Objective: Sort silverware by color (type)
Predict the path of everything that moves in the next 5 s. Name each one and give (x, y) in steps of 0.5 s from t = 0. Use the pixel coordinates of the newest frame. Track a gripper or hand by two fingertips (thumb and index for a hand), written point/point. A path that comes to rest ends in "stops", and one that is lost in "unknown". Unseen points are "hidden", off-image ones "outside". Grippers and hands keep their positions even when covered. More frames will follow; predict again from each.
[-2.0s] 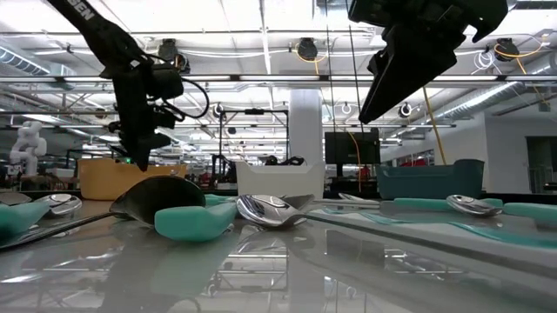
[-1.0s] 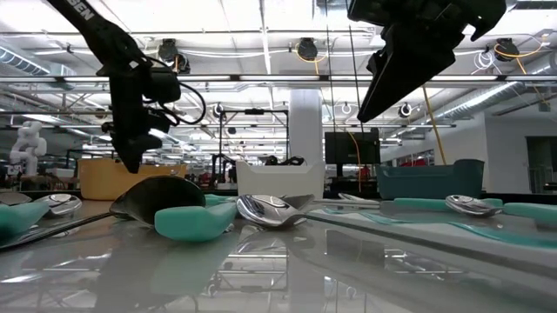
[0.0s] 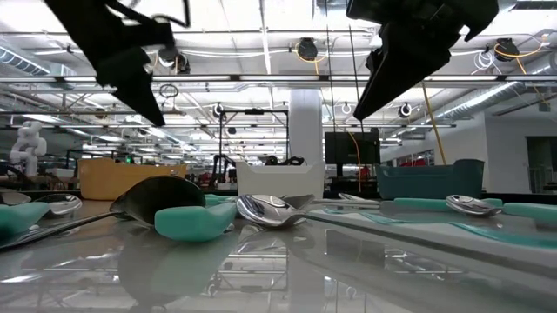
robot's left gripper: (163, 124)/(163, 125) (153, 88)/(151, 87) (148, 98)/(144, 99) (162, 95)/(159, 97) (186, 126)/(182, 130) (224, 145)/(220, 147) (223, 145)/(221, 146) (229, 137)/(228, 138) (220, 133)/(218, 133) (211, 130)/(208, 129) (209, 129)/(205, 128)
robot's right gripper: (362, 113)/(357, 117) (369, 123)/(367, 125) (361, 121)/(360, 121) (385, 137)/(383, 134) (381, 135)/(378, 133) (394, 159)/(387, 151) (344, 134)/(341, 133) (339, 60)/(338, 77) (364, 14)/(365, 46) (355, 74)/(361, 100) (320, 175)/(338, 185)

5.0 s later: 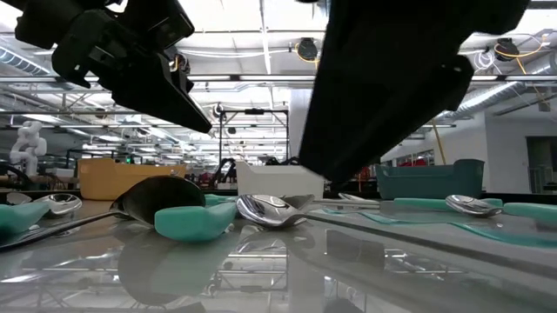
gray-handled metal spoon: (392, 231) (390, 232) (379, 223) (364, 98) (356, 51) (358, 33) (366, 40) (386, 76) (409, 114) (413, 133) (416, 151)
teal-handled metal spoon: (209, 220) (204, 222) (158, 219) stops
large black spoon: (127, 209) (127, 209) (99, 205) stops
robot's left gripper: (209, 129)/(205, 128) (209, 130)/(204, 129) (209, 130)/(205, 129) (213, 129)/(209, 129) (225, 133)/(222, 133) (235, 138)/(233, 139) (236, 138)/(235, 139) (242, 131)/(241, 132) (237, 136)/(235, 137) (241, 131)/(240, 131) (241, 131)/(240, 132)
robot's right gripper: (320, 175)/(338, 185) (327, 246)/(340, 241) (354, 227)/(356, 225) (345, 94)/(345, 95) (338, 55)/(338, 54) (345, 35)/(345, 33) (354, 46)/(354, 45) (375, 83)/(376, 82) (407, 120)/(408, 119) (411, 146)/(412, 146) (411, 152)/(411, 151)

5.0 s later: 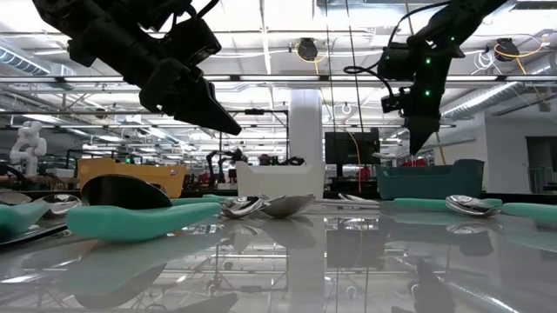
gray-handled metal spoon: (416, 151) (427, 161) (432, 169) hidden hidden hidden hidden hidden hidden hidden hidden
robot's left gripper: (241, 131)/(240, 132) (241, 131)/(240, 132) (240, 131)/(240, 132) (240, 132)/(239, 132) (240, 132)/(239, 132) (216, 153)/(216, 153) (206, 151)/(207, 150) (204, 132)/(207, 125) (201, 109)/(202, 84) (259, 132)/(268, 136) (282, 131)/(290, 140)
robot's right gripper: (411, 152)/(411, 151) (420, 170)/(420, 169) (414, 177)/(413, 175) (412, 161)/(412, 158) (402, 138)/(403, 138) (363, 134)/(361, 134) (360, 176)/(358, 175) (366, 179)/(362, 178) (360, 159)/(355, 160) (373, 165)/(370, 165) (424, 132)/(422, 128)

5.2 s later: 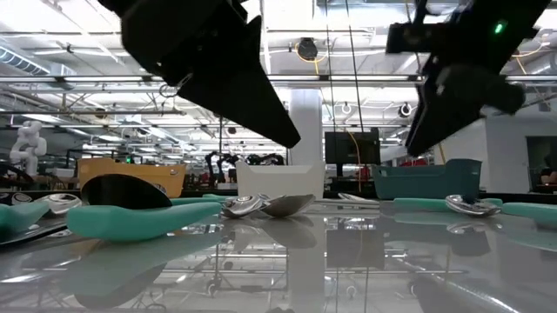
teal-handled metal spoon: (420, 203) (420, 203) (419, 203) (418, 203) (400, 153) (378, 99) (360, 78) (345, 79) (330, 80) (312, 91) (292, 104)
robot's left gripper: (283, 131)/(292, 139) (282, 132)/(292, 138) (284, 133)/(296, 138) (289, 129)/(303, 132) (300, 124)/(317, 124) (290, 121)/(304, 129) (235, 112)/(243, 124) (232, 99)/(239, 96) (237, 94)/(243, 93) (235, 103)/(244, 100) (237, 103)/(245, 99)
robot's right gripper: (411, 157)/(409, 151) (403, 210)/(401, 201) (407, 219)/(407, 216) (408, 211)/(409, 210) (385, 157)/(385, 157) (357, 97)/(357, 95) (363, 61)/(363, 58) (352, 58)/(352, 54) (324, 82)/(324, 80) (303, 85)/(304, 84) (284, 100)/(285, 99)

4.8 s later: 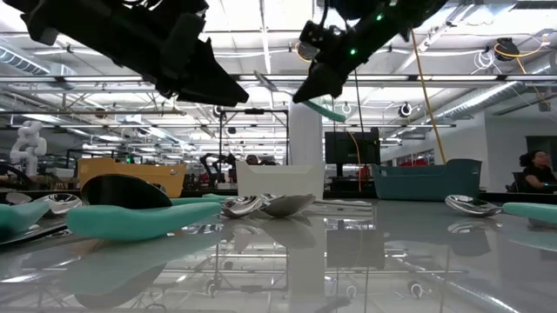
teal-handled metal spoon: (301, 98) (279, 113) (280, 136) (277, 131) (281, 138) (274, 143) hidden hidden hidden hidden hidden
robot's left gripper: (237, 103)/(247, 98) (223, 122)/(230, 119) (223, 121)/(229, 117) (228, 127)/(234, 124) (228, 129)/(233, 126) (228, 128)/(234, 125) (228, 127)/(234, 124) (223, 130)/(228, 125) (223, 130)/(228, 125) (220, 137)/(224, 133) (218, 141)/(223, 136)
robot's right gripper: (294, 101)/(295, 99) (273, 116)/(274, 114) (276, 138)/(276, 137) (271, 132)/(272, 131) (280, 140)/(280, 139) (271, 146)/(271, 145) (275, 162)/(275, 161) (278, 167)/(279, 166) (278, 157)/(280, 153) (284, 131)/(285, 129) (314, 123)/(313, 122)

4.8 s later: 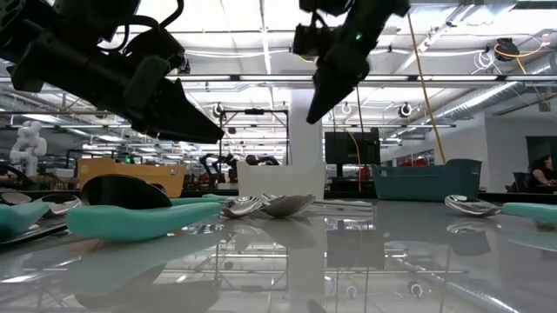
teal-handled metal spoon: hidden hidden hidden hidden hidden hidden hidden hidden (296, 162) (303, 163) (311, 163)
white plastic bin: (280, 181) (280, 181) (280, 181) (280, 181) (280, 181) (281, 181) (285, 181) (295, 180) (298, 177) (299, 178) (303, 181)
human hand: outside outside outside outside (502, 45)/(457, 126) (527, 45)/(483, 124) (544, 13)/(505, 83) outside outside outside outside
robot's left gripper: (218, 140)/(223, 136) (219, 140)/(223, 136) (220, 144)/(227, 141) (216, 151)/(223, 150) (214, 153)/(218, 153) (214, 152)/(218, 153) (215, 153)/(220, 154) (215, 153)/(220, 154) (215, 153)/(220, 155) (219, 148)/(224, 150) (223, 143)/(228, 145)
robot's right gripper: (310, 123)/(309, 123) (294, 121)/(295, 116) (273, 138)/(275, 136) (274, 180)/(274, 178) (276, 185)/(276, 183) (278, 188)/(279, 187) (281, 182)/(281, 181) (289, 179)/(289, 178) (290, 163)/(290, 162) (298, 165)/(298, 164) (310, 166)/(309, 165)

